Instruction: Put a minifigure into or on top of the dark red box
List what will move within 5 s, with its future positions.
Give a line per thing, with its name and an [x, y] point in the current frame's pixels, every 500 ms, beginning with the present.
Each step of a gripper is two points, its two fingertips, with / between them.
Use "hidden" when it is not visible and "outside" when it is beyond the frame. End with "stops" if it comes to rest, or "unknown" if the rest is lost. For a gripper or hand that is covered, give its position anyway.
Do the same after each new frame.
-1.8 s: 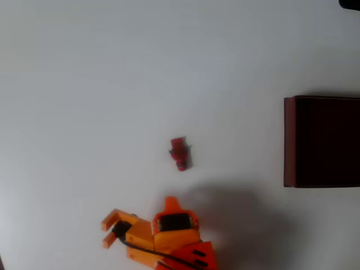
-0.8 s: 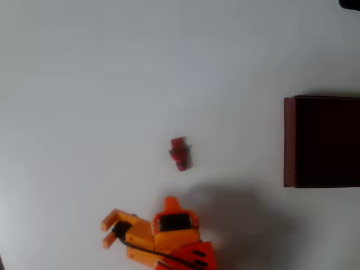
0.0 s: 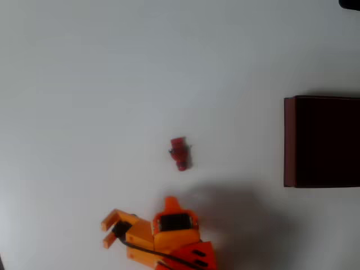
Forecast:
gripper: [170, 202]/[170, 202] [176, 200]/[177, 195] [171, 198]/[183, 191] [172, 196]/[195, 193] [177, 179]/[204, 177] [171, 172]/[198, 171] [170, 166]/[196, 165] [168, 163]/[194, 162] [170, 161]/[192, 160] [174, 165]/[181, 165] [192, 165]/[198, 163]

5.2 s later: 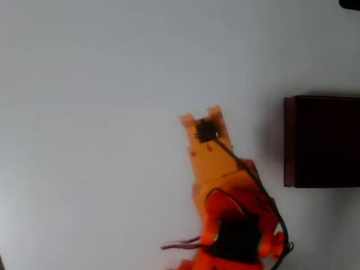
gripper: [219, 167]/[226, 165] [302, 173]/[309, 170] [331, 157]/[337, 155] [343, 160]/[350, 157] [329, 158]/[344, 149] [257, 177]/[266, 166] [172, 193]/[174, 187] [160, 200]/[160, 199] [155, 197]/[155, 197] [160, 203]/[160, 203] [160, 203]/[160, 203]

